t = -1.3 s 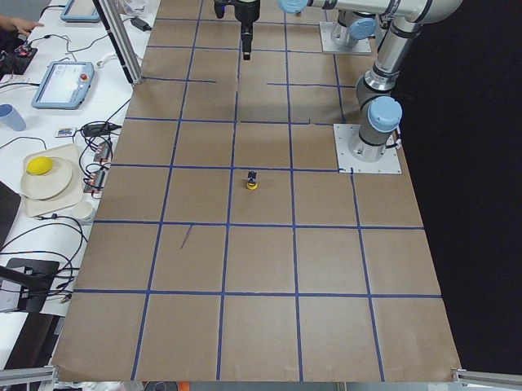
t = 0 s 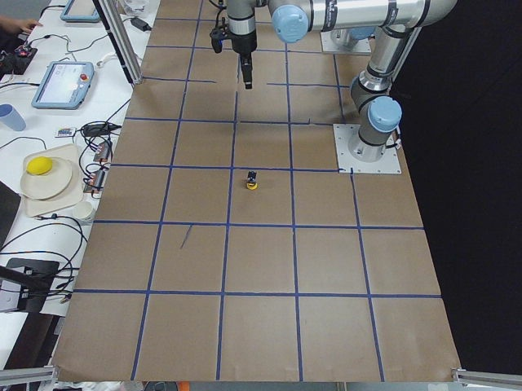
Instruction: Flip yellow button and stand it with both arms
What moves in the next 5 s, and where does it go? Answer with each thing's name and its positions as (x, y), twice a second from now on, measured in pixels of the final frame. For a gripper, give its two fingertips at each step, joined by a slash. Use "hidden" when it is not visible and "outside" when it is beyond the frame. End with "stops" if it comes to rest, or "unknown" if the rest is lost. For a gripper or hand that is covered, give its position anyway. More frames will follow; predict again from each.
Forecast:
yellow push button with black body: (252, 181) (252, 181) (252, 181) (252, 181) (252, 181) (250, 178) (247, 174) (244, 155) (240, 105) hidden hidden
left gripper (near arm): (248, 89)/(248, 84) (246, 120)/(247, 115) (245, 152)/(245, 145) (243, 184)/(244, 176) (245, 187)/(246, 180) (244, 183)/(245, 176) (243, 177)/(244, 172) (239, 159)/(241, 155) (233, 115)/(236, 111) (239, 75)/(242, 72) (245, 35)/(248, 33)

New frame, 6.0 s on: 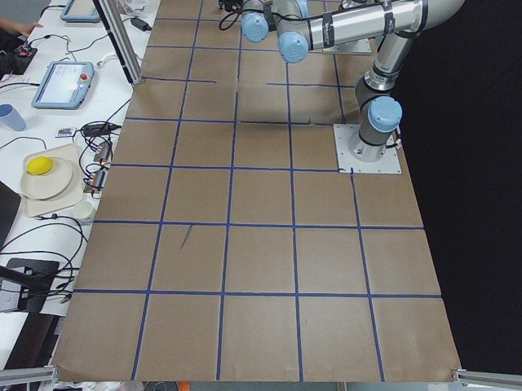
left gripper (near arm): (250, 9)/(254, 7) (252, 7)/(255, 5) (253, 6)/(256, 4) (253, 5)/(256, 4) (252, 4)/(256, 3) (250, 5)/(255, 4) (246, 15)/(250, 13) (241, 36)/(244, 32) (236, 56)/(237, 52) (233, 68)/(234, 63) (234, 65)/(235, 60)

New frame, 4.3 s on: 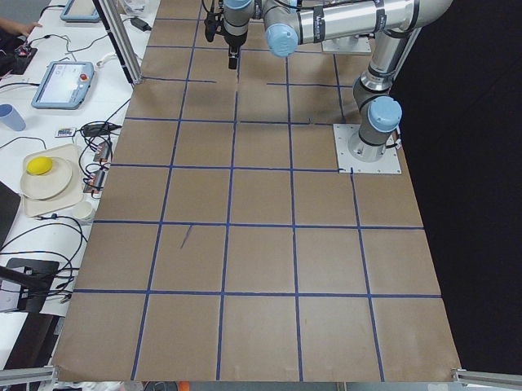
left gripper (near arm): (232, 69)/(233, 64) (234, 66)/(234, 61) (235, 63)/(235, 58) (236, 60)/(236, 56) (238, 58)/(238, 53) (244, 57)/(244, 52) (247, 56)/(247, 52) stops

